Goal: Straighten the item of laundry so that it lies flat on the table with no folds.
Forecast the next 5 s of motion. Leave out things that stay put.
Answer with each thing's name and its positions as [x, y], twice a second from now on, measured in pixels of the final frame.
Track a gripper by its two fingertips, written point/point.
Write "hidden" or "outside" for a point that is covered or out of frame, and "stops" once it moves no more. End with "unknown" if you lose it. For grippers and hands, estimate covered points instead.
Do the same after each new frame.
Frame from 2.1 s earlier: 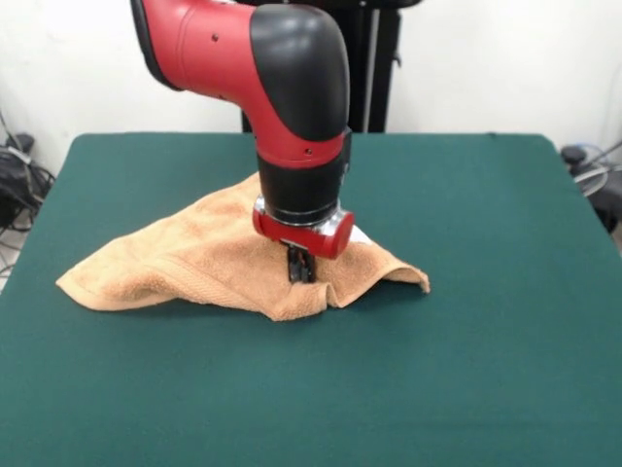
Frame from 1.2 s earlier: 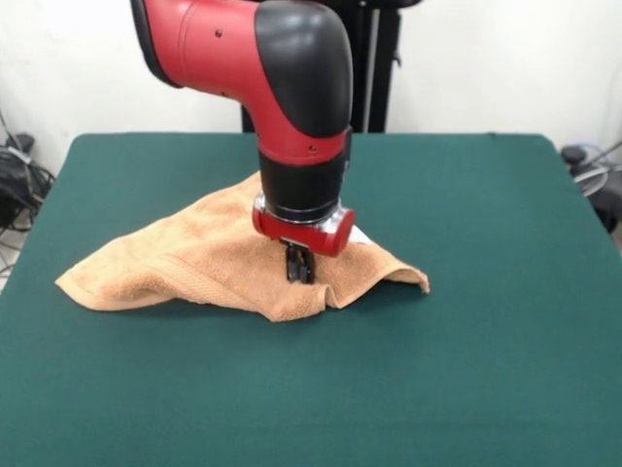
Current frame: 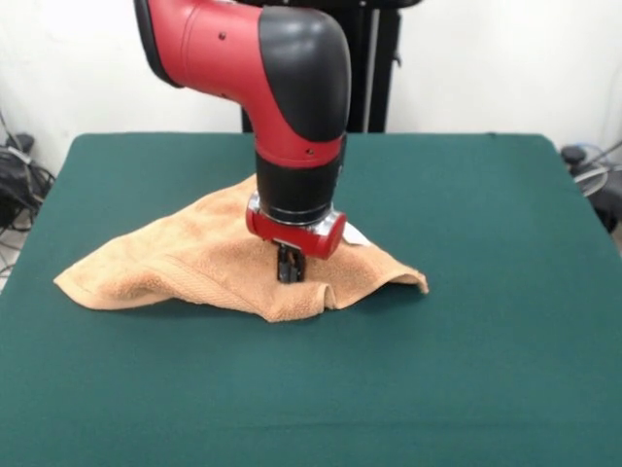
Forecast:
red gripper with black fingers: [285, 281]/[297, 282] [285, 268]/[297, 272] [284, 230]/[297, 233] [275, 223]/[290, 228] [288, 250]/[303, 255] [319, 272]/[334, 277] [335, 279]/[351, 284] [335, 291]/[349, 296] [334, 298]/[348, 303] stops

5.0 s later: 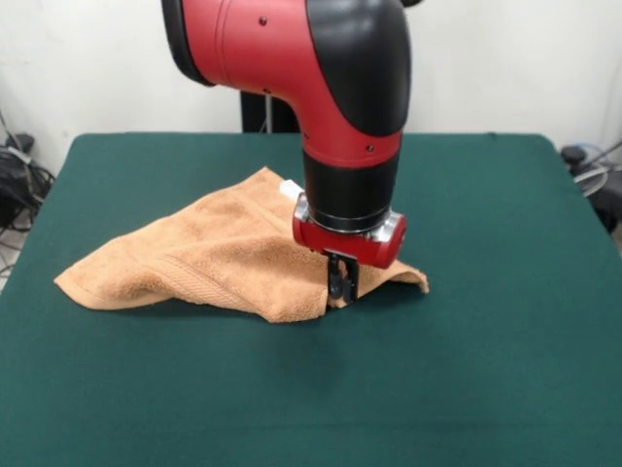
red gripper with black fingers: [335, 298]/[350, 303] [317, 299]/[364, 313] [312, 307]/[365, 321] [314, 318]/[365, 333] [316, 327]/[364, 344] [311, 311]/[356, 326] [288, 286]/[334, 306] [260, 267]/[310, 285] [256, 262]/[305, 280] [264, 253]/[311, 271] [268, 252]/[313, 269]

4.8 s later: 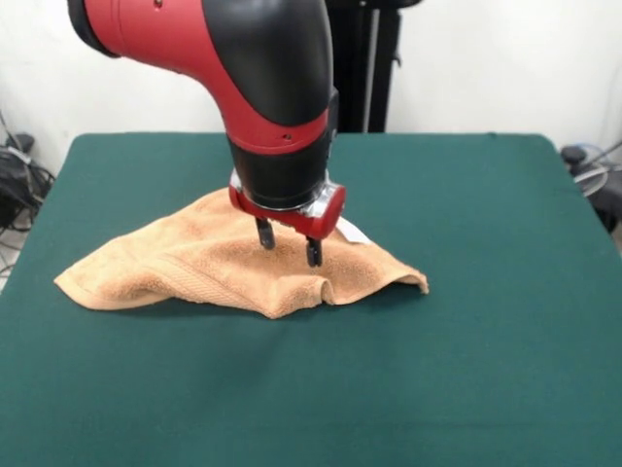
red gripper with black fingers: [268, 248]/[314, 266] [268, 257]/[312, 274] [280, 258]/[323, 275] [299, 247]/[342, 263] [330, 245]/[374, 260] [362, 263]/[410, 277] [385, 299]/[436, 313] [398, 317]/[454, 332] [387, 322]/[444, 336] [371, 321]/[427, 336] [335, 313]/[390, 330]

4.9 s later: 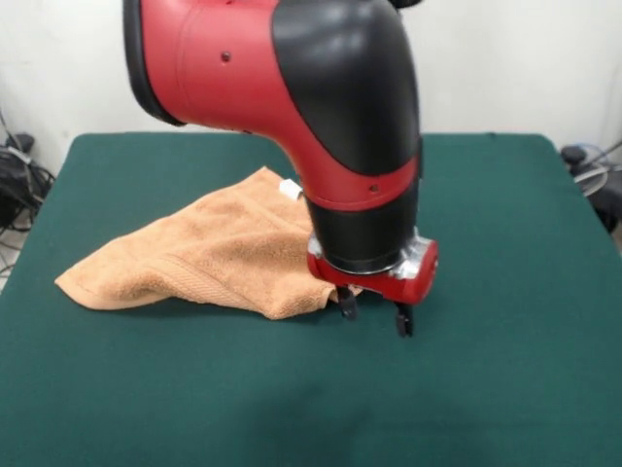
red gripper with black fingers: [350, 319]/[405, 336] [301, 300]/[355, 317] [252, 276]/[303, 294] [205, 231]/[249, 249] [176, 194]/[213, 213] [180, 170]/[215, 188] [191, 154]/[225, 171] [214, 156]/[251, 173] [218, 157]/[255, 173] [219, 157]/[256, 174] [193, 169]/[232, 185]

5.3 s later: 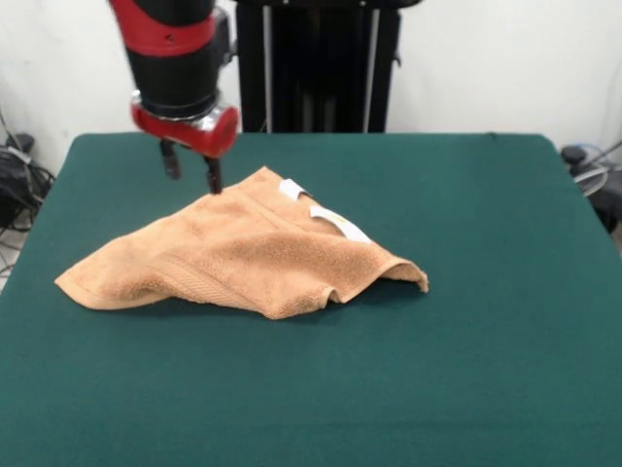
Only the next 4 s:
red gripper with black fingers: [174, 178]/[215, 193] [94, 209]/[144, 216] [43, 219]/[100, 211] [11, 229]/[73, 214] [14, 242]/[76, 224] [17, 253]/[77, 233] [5, 277]/[62, 257] [0, 250]/[21, 230] outside

